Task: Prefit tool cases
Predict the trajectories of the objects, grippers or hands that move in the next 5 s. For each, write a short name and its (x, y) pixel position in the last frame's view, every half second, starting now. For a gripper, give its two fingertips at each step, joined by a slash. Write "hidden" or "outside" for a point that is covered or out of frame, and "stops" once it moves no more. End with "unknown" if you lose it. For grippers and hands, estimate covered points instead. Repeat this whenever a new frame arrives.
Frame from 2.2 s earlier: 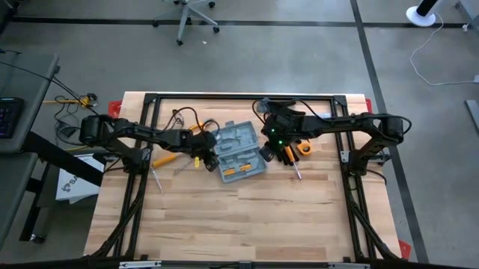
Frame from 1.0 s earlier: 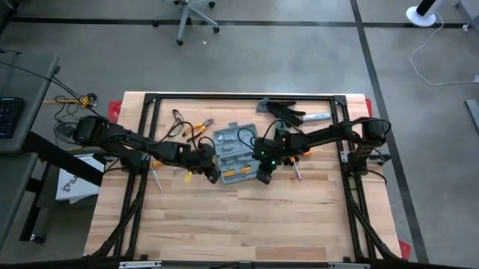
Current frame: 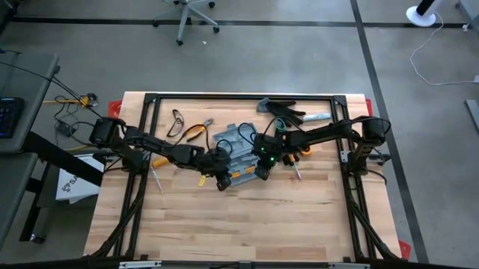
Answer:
orange bit holder: (234, 175) (235, 175) (234, 174) (232, 171) (230, 170) (229, 168) (228, 167) (227, 165) (229, 161) (216, 159) hidden
robot's left gripper: (229, 171)/(232, 175) (236, 171)/(238, 178) (231, 170)/(233, 177) (231, 166)/(232, 173) (227, 165)/(227, 173) (225, 170)/(225, 173) (226, 162)/(226, 165) (227, 163)/(228, 166) (230, 158)/(231, 162) (214, 158)/(215, 161) (201, 166)/(202, 170)

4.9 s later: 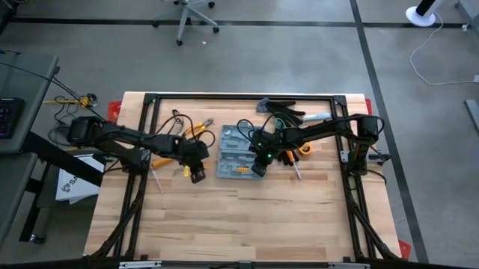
robot's left gripper: (203, 165)/(204, 168) (198, 170)/(200, 173) (197, 168)/(200, 174) (204, 165)/(207, 171) (229, 160)/(230, 167) (238, 166)/(236, 172) (240, 165)/(239, 171) (240, 165)/(239, 171) (240, 163)/(239, 170) (239, 167)/(239, 169) (245, 163)/(246, 168)

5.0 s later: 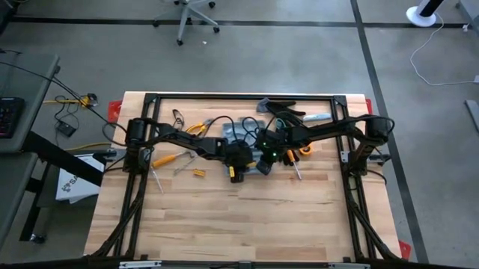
grey plastic tool case: (244, 147) (245, 146) (248, 145) (252, 145) stops
robot's left gripper: (245, 163)/(246, 168) (248, 159)/(249, 168) (249, 157)/(249, 166) (249, 159)/(248, 166) (249, 162)/(248, 168) (248, 165)/(248, 167) (249, 154)/(249, 155) (250, 151)/(250, 151) (253, 154)/(252, 161) (252, 155)/(250, 163) (250, 162)/(250, 165)

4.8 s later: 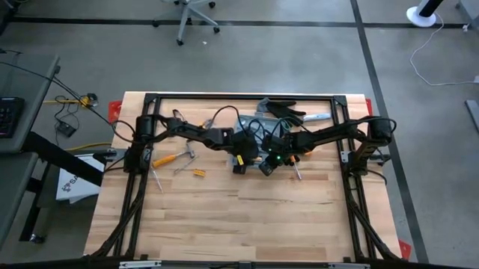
robot's left gripper: (251, 159)/(250, 165) (251, 159)/(250, 161) (253, 149)/(253, 149) (250, 147)/(250, 147) (247, 150)/(247, 150) (247, 150)/(247, 150) (248, 150)/(248, 150) (251, 158)/(251, 158) (251, 158)/(251, 158) (252, 155)/(252, 155) (252, 153)/(252, 153)
robot's right gripper: (265, 166)/(265, 166) (265, 165)/(265, 165) (264, 164)/(264, 164) (262, 163)/(262, 163) (256, 154)/(256, 154) (256, 152)/(256, 152) (258, 154)/(258, 154) (257, 158)/(257, 158) (253, 158)/(253, 158) (249, 154)/(249, 154) (253, 151)/(253, 151)

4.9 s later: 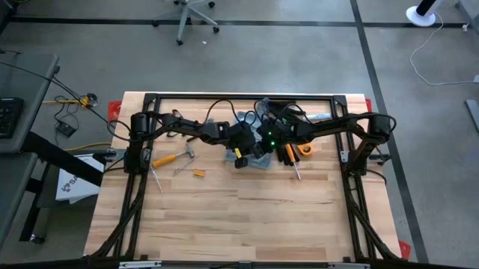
grey plastic tool case: (253, 140) (252, 140) (252, 140) (252, 140) (252, 140) (252, 139) (251, 132) (249, 128) stops
orange bit holder: hidden hidden (256, 150) (257, 150) (257, 149) hidden hidden (249, 140) stops
robot's left gripper: (252, 153)/(252, 153) (253, 151)/(253, 151) (254, 151)/(254, 151) (254, 151)/(254, 151) (254, 149)/(254, 149) (257, 161)/(257, 161) (253, 152)/(253, 152) (250, 149)/(250, 149) (248, 138)/(247, 142) stops
robot's right gripper: (253, 151)/(253, 151) (257, 152)/(257, 152) (263, 149)/(263, 149) (261, 149)/(261, 149) (263, 141)/(263, 141) (258, 142)/(258, 142) (259, 149)/(259, 149) (259, 145)/(259, 145) stops

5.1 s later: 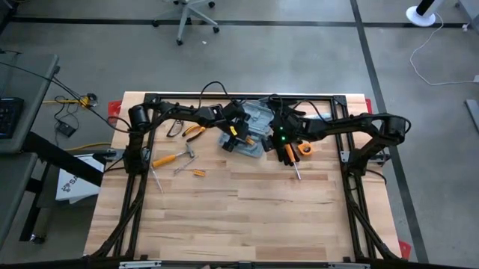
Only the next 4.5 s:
robot's left gripper: (251, 136)/(247, 143) (249, 138)/(246, 144) (248, 140)/(248, 141) (246, 134)/(246, 134) (238, 116)/(238, 117) (227, 117)/(227, 117) (226, 146)/(226, 147) (227, 164)/(227, 167) (226, 174)/(227, 180) (223, 181)/(224, 187)
robot's right gripper: (263, 145)/(263, 145) (263, 145)/(263, 145) (264, 147)/(264, 147) (263, 146)/(263, 146) (264, 142)/(264, 142) (263, 146)/(263, 146) (261, 155)/(261, 155) (264, 159)/(264, 159) (265, 160)/(265, 160) (265, 172)/(265, 172)

